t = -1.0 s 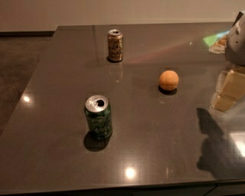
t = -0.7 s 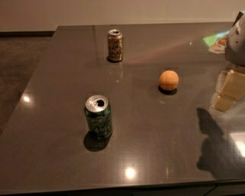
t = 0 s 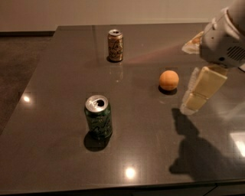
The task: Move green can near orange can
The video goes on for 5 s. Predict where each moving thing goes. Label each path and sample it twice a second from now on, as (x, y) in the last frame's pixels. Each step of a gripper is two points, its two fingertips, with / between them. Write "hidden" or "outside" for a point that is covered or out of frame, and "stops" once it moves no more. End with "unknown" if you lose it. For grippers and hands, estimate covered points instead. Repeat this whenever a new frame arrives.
green soda can: (98, 117) (98, 117) (98, 117) (98, 117) (99, 115) (99, 113) (99, 111) (107, 87) (115, 64) (116, 58) (118, 57)
robot gripper: (185, 112)/(183, 49) (153, 118)/(154, 55) (122, 129)/(127, 66) (104, 135)/(112, 72) (96, 132)/(105, 78) (94, 126)/(101, 86) (91, 119)/(96, 93) (99, 92)/(106, 70) (107, 66)/(113, 50) (107, 58)/(113, 44) (110, 57)/(116, 44)

